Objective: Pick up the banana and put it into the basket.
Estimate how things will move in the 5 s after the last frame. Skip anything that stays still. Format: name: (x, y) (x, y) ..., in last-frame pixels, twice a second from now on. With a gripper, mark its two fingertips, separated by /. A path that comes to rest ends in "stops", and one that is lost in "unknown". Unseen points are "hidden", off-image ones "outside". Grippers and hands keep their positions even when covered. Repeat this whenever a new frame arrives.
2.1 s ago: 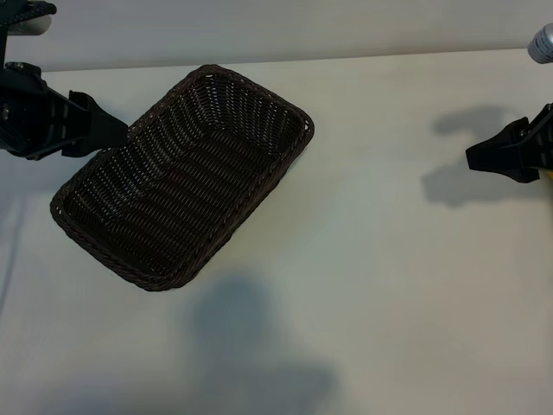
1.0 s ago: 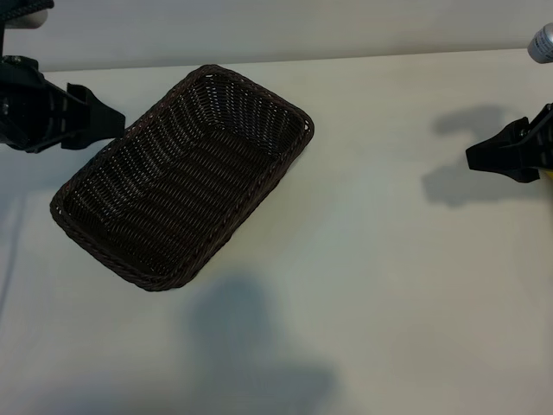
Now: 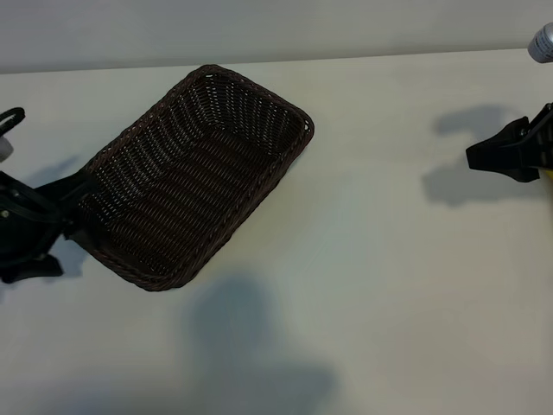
dark brown wicker basket: (182, 178) (194, 179) (206, 179) (228, 181) (294, 185) (317, 196) stops
left gripper: (104, 232)/(83, 246) (111, 230)/(88, 242) (118, 228)/(93, 238) (136, 220)/(109, 227) (199, 188)/(173, 186) (221, 196)/(193, 194) (208, 174)/(168, 176) (118, 131)/(68, 121) (30, 142)/(9, 133) outside outside

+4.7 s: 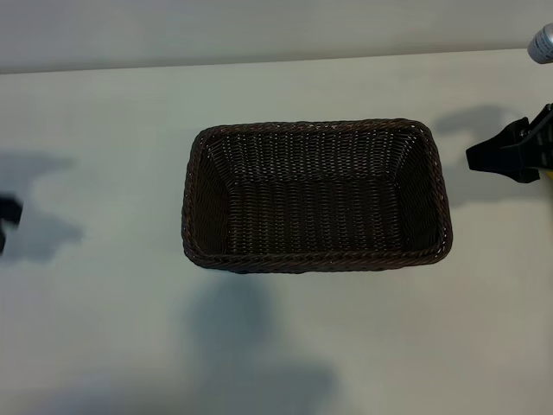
yellow banana: (544, 161) (544, 161) (544, 161) (544, 161) (544, 161) (544, 153) (536, 99) (464, 126) (392, 153) (329, 178) (330, 186)
right gripper: (469, 167)/(467, 152) (468, 168)/(466, 153) outside outside (544, 154)/(551, 131) (536, 169)/(551, 149) outside outside outside (329, 183)/(343, 160) (381, 131)/(400, 123)

